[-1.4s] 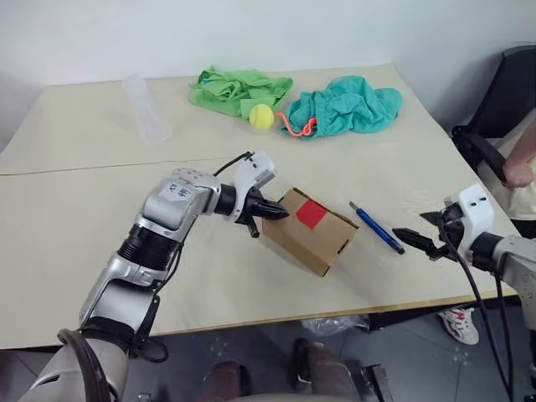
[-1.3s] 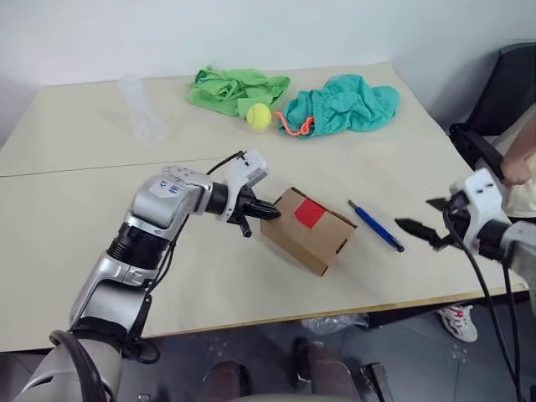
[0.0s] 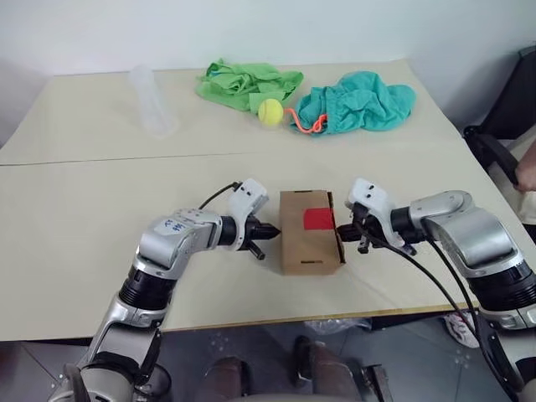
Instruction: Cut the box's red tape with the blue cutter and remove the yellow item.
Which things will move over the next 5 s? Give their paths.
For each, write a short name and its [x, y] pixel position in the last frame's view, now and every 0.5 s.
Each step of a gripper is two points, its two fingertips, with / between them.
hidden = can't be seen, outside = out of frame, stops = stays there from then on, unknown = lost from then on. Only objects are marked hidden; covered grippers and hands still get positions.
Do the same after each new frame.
cardboard box with red tape: [311, 232] [309, 232] [309, 232] [309, 232] [312, 233] [315, 235] [315, 235] [314, 235] [312, 235] [316, 233] [327, 226]
left gripper: [281, 233]/[281, 230] [284, 222]/[284, 220] [292, 220]/[292, 218] [300, 224]/[300, 221] [298, 223]/[298, 221] [295, 222]/[295, 220] [295, 222]/[295, 219] [294, 222]/[294, 219] [291, 222]/[291, 219] [295, 221]/[295, 219] [300, 218]/[300, 216]
right gripper: [336, 231]/[340, 229] [353, 207]/[365, 197] [345, 207]/[367, 191] [325, 225]/[353, 207] [336, 243]/[363, 221] [352, 279]/[374, 253] [353, 267]/[373, 246] [338, 245]/[352, 237] [327, 239]/[330, 240] [337, 236]/[340, 235] [349, 222]/[351, 220]

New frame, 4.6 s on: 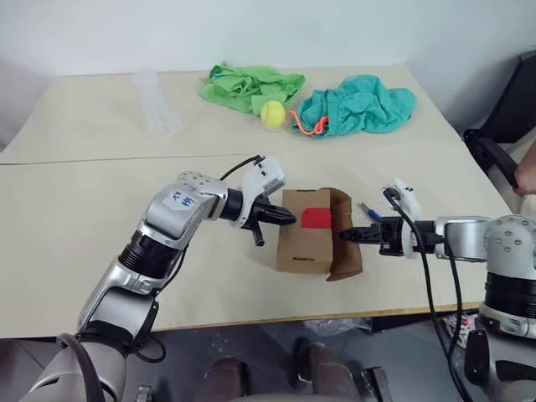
cardboard box with red tape: [317, 233] [330, 224] [329, 221] [328, 218] [322, 222] [319, 217] [320, 218] [321, 220] [326, 219] stops
yellow plush mango: hidden hidden hidden hidden hidden [302, 224] [296, 226] [292, 225] stops
left gripper: [296, 221]/[296, 219] [301, 218]/[301, 215] [299, 213]/[299, 210] [298, 208]/[298, 205] [297, 210]/[297, 208] [287, 225]/[287, 223] [273, 236]/[273, 232] [268, 236]/[268, 233] [259, 233]/[259, 230] [269, 210]/[267, 193] [289, 220]/[289, 192]
right gripper: [339, 234]/[342, 234] [352, 219]/[353, 217] [347, 209]/[348, 206] [342, 198]/[344, 195] [342, 196]/[344, 192] [348, 190]/[350, 187] [355, 196]/[357, 192] [350, 205]/[352, 202] [360, 205]/[382, 197] [374, 210]/[403, 185] [380, 229]/[407, 191]

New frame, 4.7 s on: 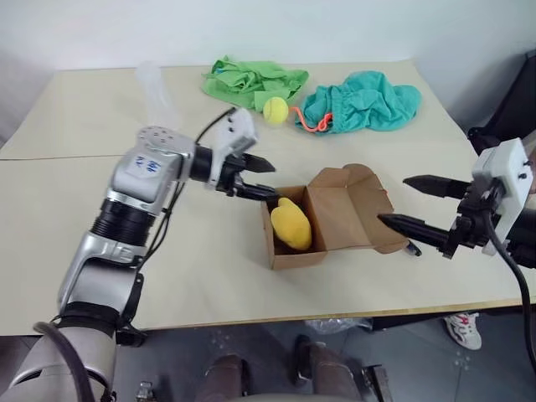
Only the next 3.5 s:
cardboard box with red tape: [330, 218] [330, 218] [331, 217] [331, 217] [330, 219] [325, 214] [308, 214] [305, 214]
yellow plush mango: [291, 224] [291, 227] [291, 227] [291, 228] [290, 230] [292, 219] [296, 150] [164, 184]
left gripper: [279, 196]/[276, 169] [296, 236]/[298, 208] [291, 238]/[298, 209] [291, 245]/[297, 214] [291, 237]/[295, 217] [293, 219]/[294, 206] [293, 146]/[289, 136] [163, 183]/[164, 177]
right gripper: [378, 216]/[403, 181] [382, 237]/[410, 198] [385, 238]/[416, 200] [391, 230]/[423, 193] [396, 225]/[428, 188] [399, 225]/[432, 187] [413, 209]/[443, 166] [395, 200]/[409, 157]

